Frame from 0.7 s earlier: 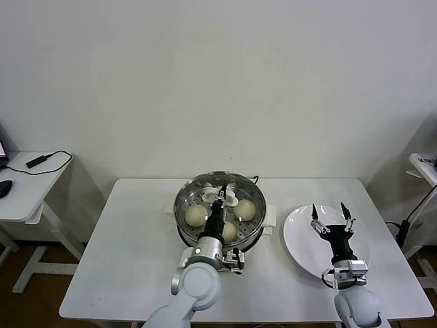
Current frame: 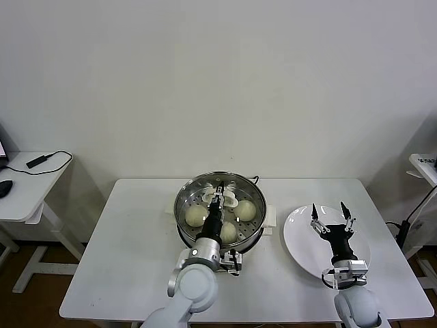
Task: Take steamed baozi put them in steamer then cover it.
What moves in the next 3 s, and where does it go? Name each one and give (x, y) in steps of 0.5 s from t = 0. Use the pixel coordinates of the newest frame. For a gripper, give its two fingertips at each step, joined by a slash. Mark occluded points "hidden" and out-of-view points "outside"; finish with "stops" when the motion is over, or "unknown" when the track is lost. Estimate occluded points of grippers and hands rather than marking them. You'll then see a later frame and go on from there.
robot's left gripper: (223, 182)/(223, 191) (217, 181)/(219, 198) (198, 176)/(207, 198) (149, 166)/(177, 182) (127, 175)/(158, 183) (118, 181)/(148, 187) (117, 188)/(147, 194)
robot's right gripper: (345, 203)/(316, 204) (347, 200)/(318, 201) (351, 199)/(322, 200) (355, 209)/(327, 208) (353, 218)/(326, 216) (352, 220)/(325, 218) (353, 222)/(326, 220)

